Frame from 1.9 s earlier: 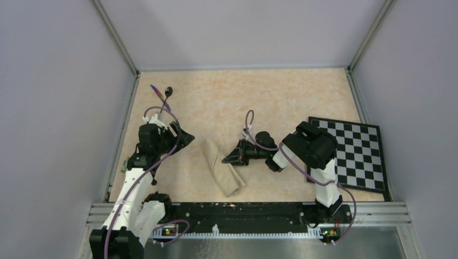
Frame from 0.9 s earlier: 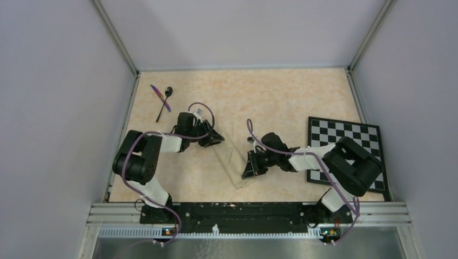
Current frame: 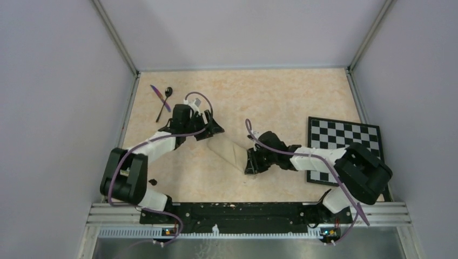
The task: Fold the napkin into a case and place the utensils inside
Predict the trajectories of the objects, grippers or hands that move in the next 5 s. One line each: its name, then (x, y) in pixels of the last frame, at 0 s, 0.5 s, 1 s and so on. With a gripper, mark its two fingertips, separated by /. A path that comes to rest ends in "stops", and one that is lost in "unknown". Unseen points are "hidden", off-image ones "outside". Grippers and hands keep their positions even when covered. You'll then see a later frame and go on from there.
beige folded napkin: (231, 153) (235, 150) (242, 143) (251, 133) (252, 132) (252, 132) (251, 132) (251, 132) (264, 128) (270, 132) (270, 132)
robot's left gripper: (213, 134)/(224, 130) (193, 127)/(208, 125) (198, 138)/(212, 136) (217, 147)/(228, 144) (243, 150)/(246, 149) (241, 156)/(243, 155) (239, 147)/(247, 145) (239, 138)/(248, 135) (256, 130)/(264, 128) (260, 139)/(270, 137) (181, 110)/(198, 105)
robot's right gripper: (246, 171)/(250, 170) (233, 169)/(240, 166) (257, 153)/(264, 154) (262, 119)/(271, 120) (249, 121)/(253, 123) (243, 120)/(245, 122) (251, 112)/(253, 114) (256, 110)/(260, 112) (264, 114)/(269, 115) (272, 112)/(278, 113) (262, 117)/(268, 117)

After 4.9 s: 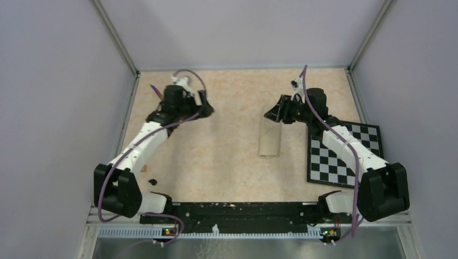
black spoon: hidden (165, 103) (165, 103) (165, 103) (168, 105) (175, 106) (190, 105) (226, 119) (227, 120) (230, 123) (231, 123)
robot's left gripper: (197, 114)/(214, 111) (151, 115)/(168, 110) (149, 113)/(164, 109) (156, 111)/(165, 108) (164, 109)/(164, 109) (180, 116)/(180, 116) (189, 112)/(189, 112) (226, 128)/(226, 128) (227, 129)/(228, 129) (218, 126)/(229, 127) (237, 138)/(239, 139)
robot's right gripper: (265, 115)/(271, 115) (254, 122)/(259, 121) (253, 123)/(258, 123) (252, 123)/(258, 123) (253, 124)/(258, 124) (255, 124)/(261, 123) (252, 124)/(258, 124) (226, 114)/(233, 115) (227, 109)/(227, 109) (228, 114)/(228, 114) (229, 114)/(229, 114)

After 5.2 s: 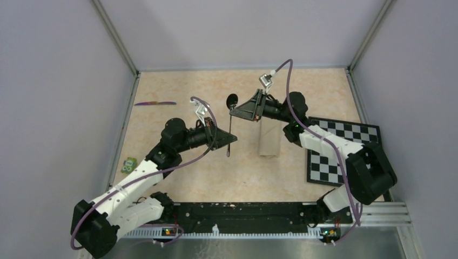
black spoon: (230, 122) (224, 118) (223, 120) (228, 117) (248, 106) (273, 100) (273, 105) (271, 112) (269, 122) (268, 127) (268, 129)
robot's left gripper: (236, 136)/(236, 136) (229, 133)/(229, 133) (228, 134)/(228, 134) (229, 135)/(229, 135) (236, 138)/(241, 139) (264, 159)/(264, 159) (267, 160)/(267, 160) stops
robot's right gripper: (229, 111)/(230, 112) (226, 111)/(231, 111) (223, 116)/(227, 115) (223, 116)/(223, 116) (261, 94)/(262, 94) (274, 97)/(274, 97) (273, 101)/(274, 101) (270, 110)/(270, 110) (269, 118)/(269, 118) (268, 125)/(268, 125) (268, 126)/(268, 126)

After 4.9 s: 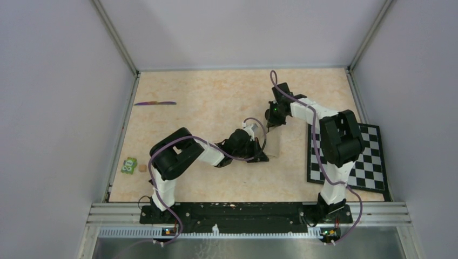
iridescent purple knife: (155, 103) (155, 103) (155, 103) (155, 103) (155, 103) (155, 103) (155, 105) (161, 119) (182, 145) (190, 155) (190, 155)
robot's left gripper: (268, 159)/(268, 159) (264, 160)/(269, 159) (233, 154)/(248, 153) (173, 125)/(186, 109) (162, 109)/(169, 93) (158, 112)/(163, 98) (156, 111)/(159, 103) (154, 117)/(155, 116) (186, 148)/(186, 148) (189, 158)/(196, 156) (185, 161)/(205, 157)
robot's right gripper: (268, 126)/(268, 126) (265, 124)/(271, 124) (254, 113)/(263, 112) (253, 125)/(261, 124) (253, 127)/(262, 125) (253, 127)/(261, 125) (253, 128)/(261, 126) (254, 127)/(261, 126) (254, 126)/(261, 124) (255, 127)/(262, 125) (248, 139)/(260, 136)

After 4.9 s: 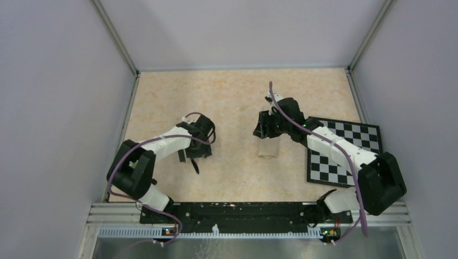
iridescent purple knife: (190, 155) (190, 155) (190, 155) (192, 155) (205, 158) (221, 165) (227, 166) (234, 158) (253, 130) (280, 108) (278, 111)
robot's left gripper: (186, 161)/(204, 157) (173, 135)/(193, 134) (156, 133)/(177, 137) (152, 135)/(173, 141) (149, 135)/(170, 140) (151, 135)/(172, 141) (146, 137)/(167, 141) (149, 137)/(169, 141) (187, 136)/(204, 139) (237, 163)/(248, 165) (263, 163)/(270, 163)
robot's right gripper: (254, 133)/(262, 132) (210, 150)/(225, 145) (187, 167)/(198, 161) (190, 159)/(197, 156) (206, 161)/(207, 160) (226, 171)/(232, 168) (230, 170)/(231, 169) (236, 162)/(236, 162) (259, 128)/(260, 128) (279, 111)/(280, 111) (278, 113)/(278, 113)

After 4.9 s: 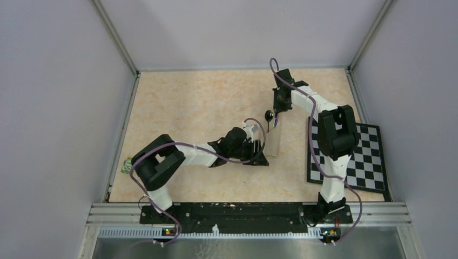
iridescent purple knife: (278, 109) (277, 119) (276, 127) (276, 134) (276, 135) (276, 136) stops
robot's left gripper: (262, 163)/(269, 164) (269, 160)/(275, 159) stops
robot's right gripper: (278, 112)/(278, 112) (276, 119)/(277, 119) (274, 124)/(275, 124) (276, 130)/(276, 130) (274, 130)/(278, 130) (273, 119)/(281, 119) (273, 117)/(279, 117) (275, 118)/(279, 118) (277, 118)/(279, 118) (278, 122)/(281, 123) (279, 125)/(281, 125)

